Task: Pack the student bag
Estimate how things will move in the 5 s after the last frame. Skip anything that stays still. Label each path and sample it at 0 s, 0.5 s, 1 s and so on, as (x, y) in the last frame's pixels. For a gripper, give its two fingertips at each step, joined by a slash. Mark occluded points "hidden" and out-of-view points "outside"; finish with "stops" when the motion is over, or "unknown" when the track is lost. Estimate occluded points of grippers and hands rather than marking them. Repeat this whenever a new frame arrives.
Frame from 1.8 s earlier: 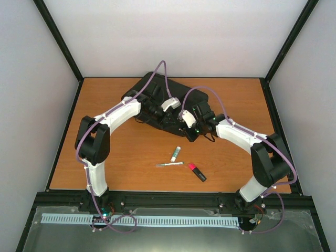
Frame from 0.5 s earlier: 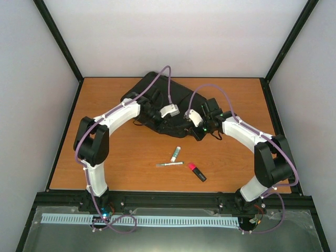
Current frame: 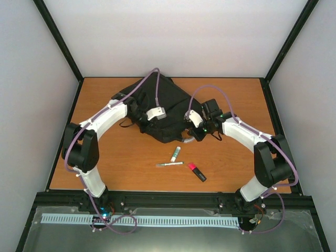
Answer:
black backpack: (160, 108) (155, 113) (155, 109) (155, 109) (155, 109) (155, 109) (155, 109) (153, 110) (151, 111) stops
white and green glue stick: (175, 154) (172, 153) (164, 150) (164, 150) (163, 150) (163, 150) (163, 150) (161, 148) hidden hidden hidden
robot's left gripper: (159, 131)/(159, 131) (147, 140)/(147, 141) (134, 130)/(135, 132) (135, 117)/(138, 126) (154, 123)/(157, 133) (159, 126)/(161, 132) (161, 131)/(161, 131) (154, 129)/(154, 129) (145, 134)/(145, 134) (145, 133)/(145, 133) (143, 116)/(150, 130)
robot's right gripper: (189, 133)/(189, 133) (196, 135)/(197, 135) (191, 136)/(191, 136) (180, 136)/(180, 136) (180, 136)/(180, 136) (180, 136)/(180, 136) (182, 135)/(182, 134) (187, 134)/(188, 134) (184, 126)/(184, 126) (184, 122)/(186, 120) (182, 111)/(193, 100)

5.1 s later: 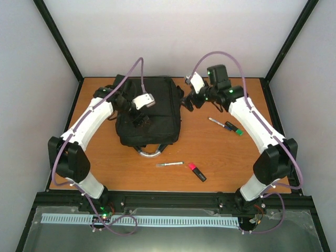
black backpack: (149, 112) (149, 112) (149, 112) (149, 112) (150, 112) (148, 112) (145, 112) (137, 112) stops
white and green glue stick: hidden hidden hidden hidden hidden hidden (157, 149) (148, 152) stops
robot's left gripper: (142, 110)/(150, 124) (137, 95)/(149, 107) (131, 91)/(146, 101) (123, 109)/(139, 116) (114, 127)/(130, 126) (108, 132)/(125, 129) (112, 135)/(127, 130) (107, 135)/(121, 129) (112, 121)/(127, 121) (132, 133)/(145, 138) (150, 149)/(157, 151)
robot's right gripper: (179, 102)/(191, 88) (178, 79)/(193, 63) (182, 94)/(194, 81) (184, 115)/(191, 97) (187, 119)/(199, 105) (178, 121)/(189, 112) (163, 117)/(173, 109) (148, 120)/(157, 110) (155, 113)/(166, 99) (175, 115)/(187, 102) (185, 116)/(198, 105)

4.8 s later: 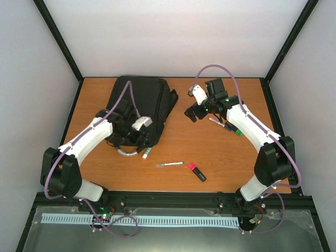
white and green glue stick: (148, 152) (148, 152) (148, 152) (151, 150) (154, 149) (157, 148) (162, 140) (166, 133) (168, 129) (170, 127) (177, 127)
robot's left gripper: (145, 143)/(152, 146) (145, 152)/(154, 154) (142, 153)/(150, 156) (145, 155)/(149, 157) (145, 155)/(148, 157) (152, 153)/(154, 155) (157, 143)/(159, 146) (161, 135)/(163, 138) (163, 133)/(164, 136) (164, 131)/(166, 134) (156, 121)/(163, 130)
robot's right gripper: (185, 114)/(199, 102) (185, 118)/(198, 107) (185, 118)/(199, 107) (186, 120)/(199, 109) (185, 118)/(199, 107) (184, 115)/(195, 101) (180, 130)/(180, 117) (172, 135)/(171, 124) (171, 133)/(170, 123) (169, 131)/(169, 125) (176, 127)/(176, 124)

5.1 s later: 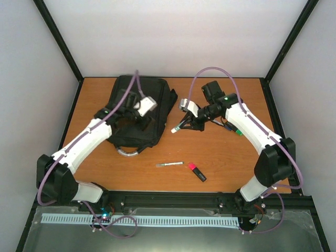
black backpack: (136, 112) (137, 112) (140, 112) (151, 112) (153, 113) (153, 113) (153, 111) (156, 109) (162, 113) (164, 115) (164, 115)
white and green glue stick: (178, 127) (181, 129) (182, 131) (182, 130) (184, 127) (187, 124) (190, 125) (191, 124) (190, 116) (177, 115) (171, 117)
robot's left gripper: (145, 113)/(154, 121) (106, 116)/(118, 113) (108, 123)/(116, 116) (117, 126)/(128, 124) (108, 77)/(125, 81) (146, 119)/(153, 129) (147, 114)/(153, 124) (151, 106)/(151, 107) (155, 105)/(155, 105) (156, 109)/(156, 109) (157, 109)/(157, 109)
robot's right gripper: (180, 127)/(181, 124) (184, 131)/(185, 128) (184, 131)/(185, 127) (184, 130)/(185, 127) (184, 128)/(185, 125) (189, 125)/(190, 122) (192, 126)/(193, 123) (192, 126)/(193, 123) (192, 120)/(193, 116) (176, 116)/(177, 112) (173, 126)/(174, 122)

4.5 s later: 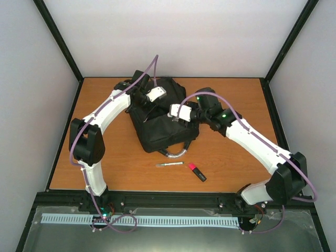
white and green glue stick: (176, 115) (171, 117) (165, 118) (160, 120) (156, 122) (156, 122) stops
robot's right gripper: (176, 117)/(176, 112) (173, 125)/(174, 121) (173, 116)/(173, 112) (166, 123)/(167, 109) (170, 126)/(170, 118) (166, 127)/(166, 126) (163, 118)/(163, 117) (170, 125)/(170, 118) (212, 126)/(215, 121) (231, 131)/(236, 126) (234, 135)/(240, 130)

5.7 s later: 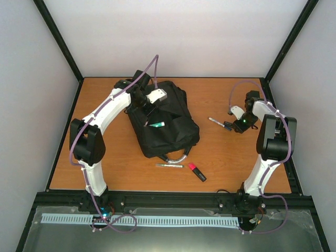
white and green glue stick: (156, 125) (156, 125) (156, 125) (156, 125) (157, 124) (159, 124) (160, 120) (161, 120) (160, 118) (159, 115) (158, 114)
black highlighter with green cap: (233, 127) (233, 126) (233, 125) (234, 124) (219, 119) (192, 112) (179, 124) (172, 131) (170, 129) (168, 126) (166, 124)
robot's left gripper: (157, 113)/(157, 113) (157, 113)/(157, 113) (157, 113)/(157, 113) (157, 113)/(157, 113) (157, 114)/(158, 114) (159, 113)/(159, 114) (161, 108)/(161, 109) stops
robot's right gripper: (236, 132)/(241, 128) (236, 125)/(242, 121) (235, 131)/(240, 127) (238, 132)/(242, 129) (230, 112)/(233, 111) (194, 117)/(196, 115) (183, 133)/(185, 132) (178, 140)/(181, 138) (169, 124)/(174, 121) (174, 127)/(177, 122) (174, 133)/(174, 132)

